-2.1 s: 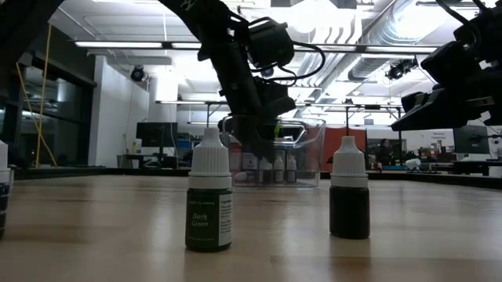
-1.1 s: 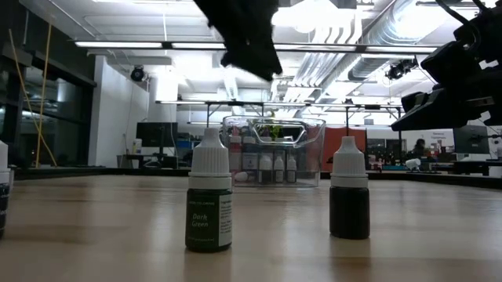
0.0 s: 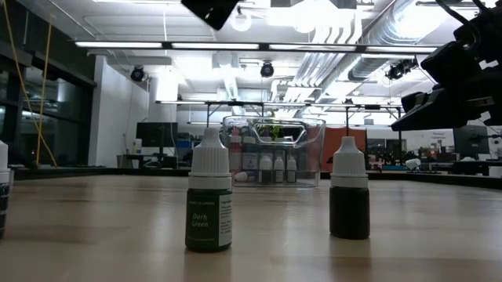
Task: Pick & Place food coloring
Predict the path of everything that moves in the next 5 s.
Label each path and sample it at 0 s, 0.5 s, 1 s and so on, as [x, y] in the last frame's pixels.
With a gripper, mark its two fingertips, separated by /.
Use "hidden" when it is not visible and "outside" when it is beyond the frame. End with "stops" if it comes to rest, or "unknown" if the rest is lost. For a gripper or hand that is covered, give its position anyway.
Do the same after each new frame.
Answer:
black food coloring bottle: [349, 189] [349, 189] [349, 189] [349, 189] [349, 189] [349, 189] [348, 190] [322, 111] [246, 45] [238, 34] [252, 50]
left gripper: outside [279, 63]/[242, 61] [358, 119]/[312, 102] [340, 164]/[316, 157] [334, 211]/[323, 188] [367, 185]/[347, 179] [361, 186]/[347, 182] [329, 99]/[318, 100] [251, 33]/[242, 34] [242, 25]/[234, 27] [256, 45]/[249, 45]

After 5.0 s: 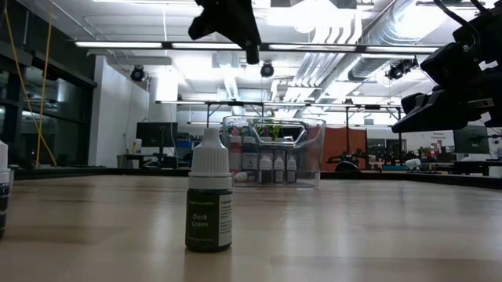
black food coloring bottle: [252, 50] [250, 81] [249, 112] [246, 141] [248, 156] [249, 165] [244, 177] stops
left gripper: [256, 45]/[249, 45] [252, 78]/[250, 77] [248, 110]/[250, 108] [242, 140]/[249, 138] [242, 150]/[249, 148] [247, 154]/[252, 152] [251, 142]/[258, 138] [265, 76]/[273, 69] outside outside [0, 67]/[85, 88]

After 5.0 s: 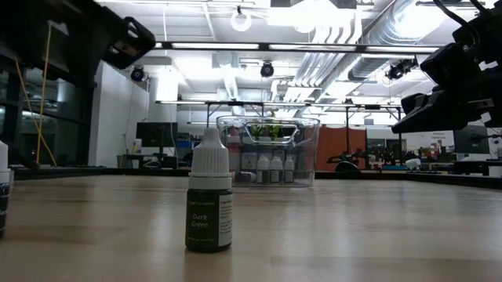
dark blue food coloring bottle: [1, 192] [1, 192] [1, 192] [1, 192] [1, 192] [1, 192] [1, 190] [27, 157] [143, 42] [226, 16] [249, 58]
left gripper: [0, 67]/[85, 88] [0, 85]/[72, 100] [0, 114]/[60, 123] [0, 145]/[60, 148] [0, 176]/[61, 174] [0, 188]/[46, 183] [0, 187]/[21, 183] [24, 153]/[45, 156] [118, 36]/[147, 53] outside [246, 54]/[255, 51]

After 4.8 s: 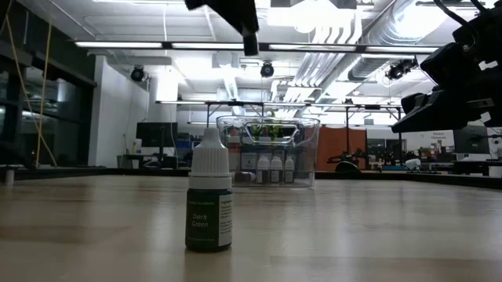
dark blue food coloring bottle: [249, 39] [248, 86] [250, 126] [250, 157] [249, 168] stops
left gripper: [247, 34]/[256, 31] [245, 84]/[253, 81] [245, 125]/[254, 123] [245, 153]/[254, 151] [243, 160]/[256, 159] [249, 130]/[262, 127] [253, 66]/[249, 63] [203, 16]/[207, 23] [124, 36]/[187, 54] [119, 82]/[204, 98] [146, 116]/[225, 128]

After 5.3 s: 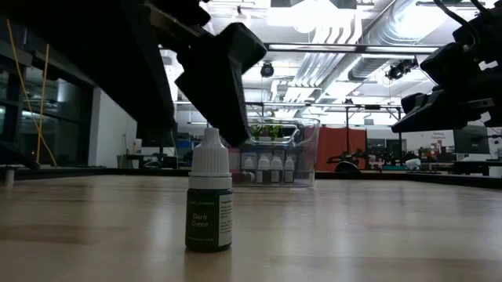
dark green food coloring bottle: [209, 192] [209, 192] [209, 192] [208, 192] [214, 187] [259, 88] [287, 11] [269, 35] [250, 86] [241, 128] [239, 147]
left gripper: [163, 136]/[238, 146] [162, 156]/[241, 161] [166, 181]/[231, 177] [183, 182]/[226, 177] [198, 174]/[230, 168] [233, 84]/[269, 70] outside [252, 51]/[260, 49] [246, 81]/[255, 79] [238, 124]/[246, 122] [235, 141]/[243, 139]

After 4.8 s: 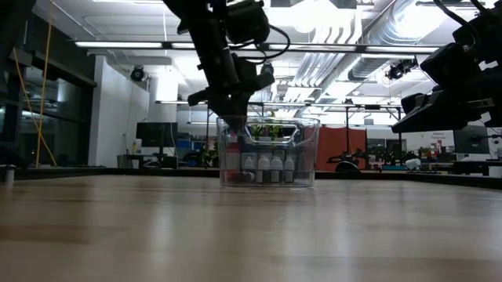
dark green food coloring bottle: [240, 140] [237, 157] [238, 164] [238, 168] stops
left gripper: [236, 134]/[245, 132] [232, 150]/[242, 150] [235, 154]/[245, 152] [229, 139]/[239, 134] [213, 97]/[221, 85] [196, 55]/[204, 36] [172, 25]/[172, 25] [142, 24]/[127, 69] [131, 58]/[114, 96] [134, 71]/[107, 105] [133, 96]/[102, 118]

